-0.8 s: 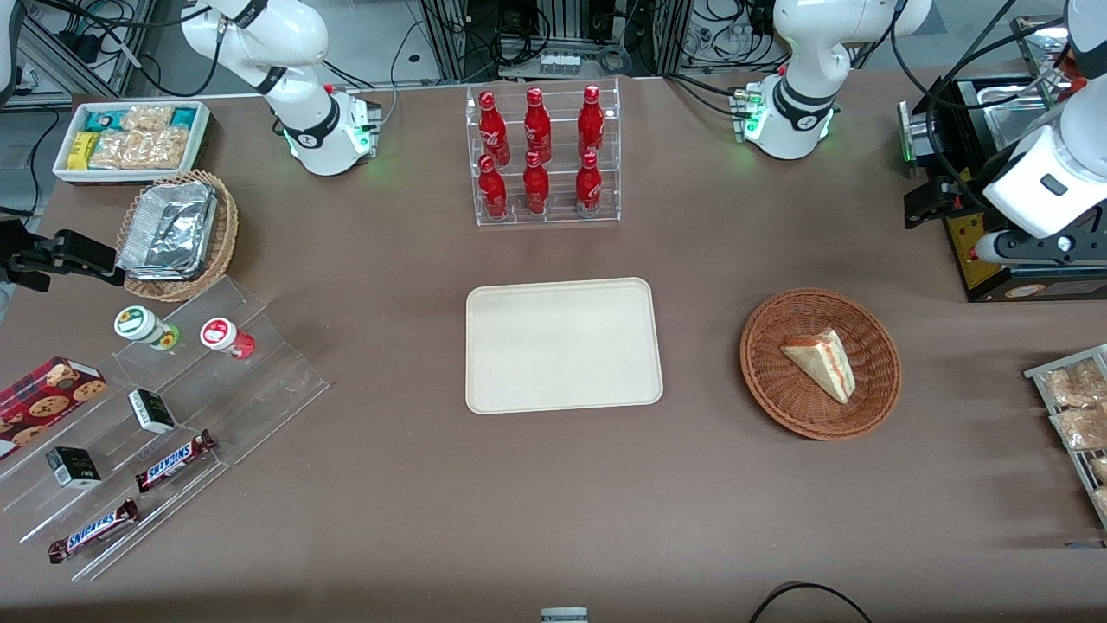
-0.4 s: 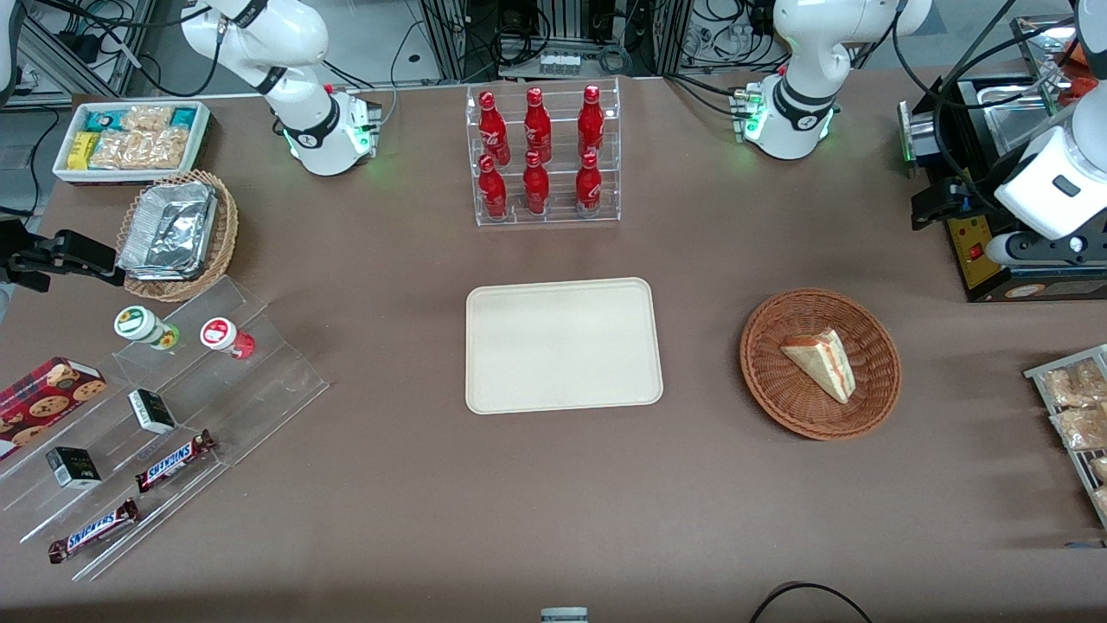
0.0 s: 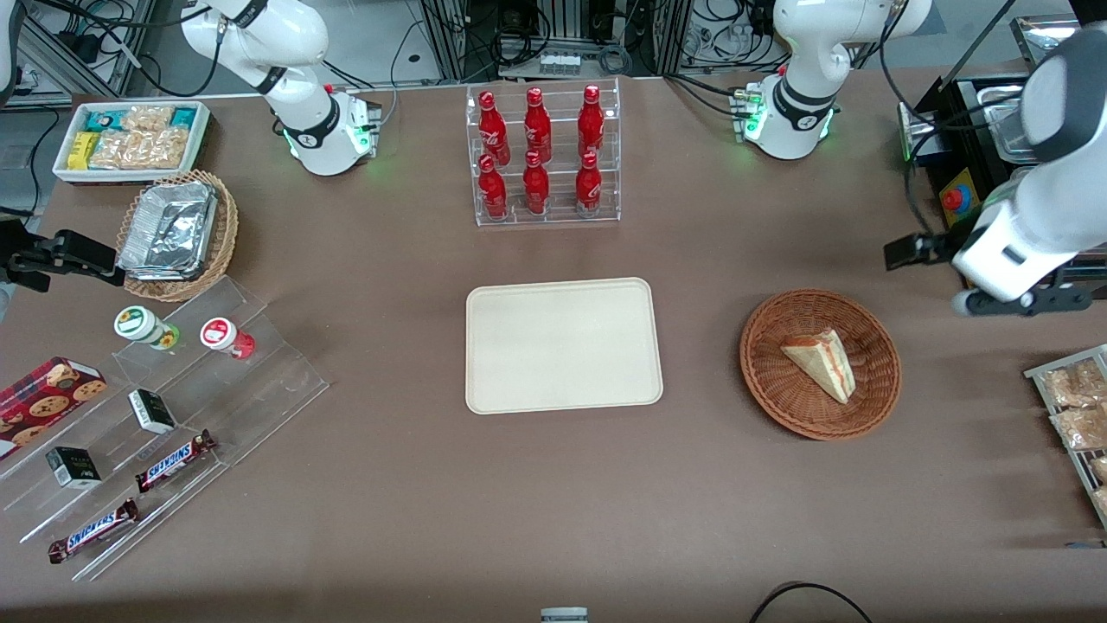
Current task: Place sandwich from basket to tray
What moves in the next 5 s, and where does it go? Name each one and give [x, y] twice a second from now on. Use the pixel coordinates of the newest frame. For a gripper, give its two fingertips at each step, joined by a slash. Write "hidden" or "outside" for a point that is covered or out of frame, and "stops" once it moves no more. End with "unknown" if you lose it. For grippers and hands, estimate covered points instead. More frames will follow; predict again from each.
triangular sandwich: [823, 363] [823, 363] [823, 363] [823, 363] [823, 363] [823, 363] [823, 363] [822, 353] [754, 349] [675, 347] [618, 346]
gripper: [889, 265]/[954, 261] [851, 313]/[907, 304] [828, 346]/[875, 325] [814, 358]/[854, 331] [811, 360]/[848, 333] [817, 357]/[845, 334] [824, 350]/[832, 342] [826, 339]/[832, 335] [772, 323]/[779, 321] [675, 313]/[683, 312] [605, 320]/[612, 319]

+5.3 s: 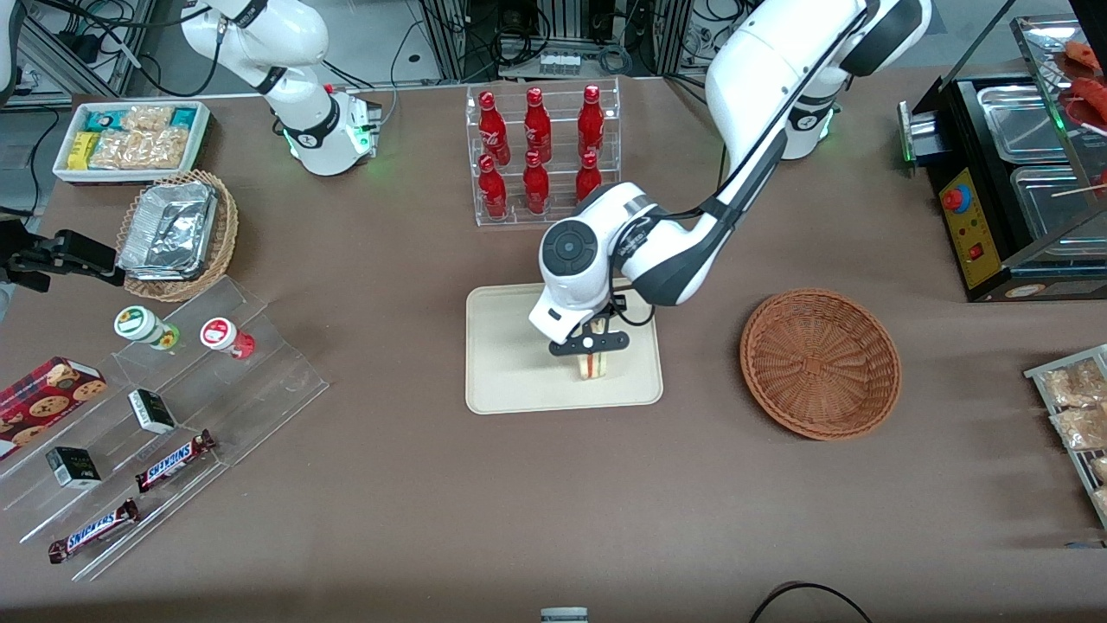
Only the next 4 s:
gripper: [588, 321]/[595, 320] [576, 325]/[583, 324] [577, 327]/[584, 326] [566, 330]/[591, 325] [553, 332]/[599, 322] [551, 306]/[603, 295] [615, 322]/[673, 321] [723, 337]/[785, 336] [795, 338]/[859, 336]

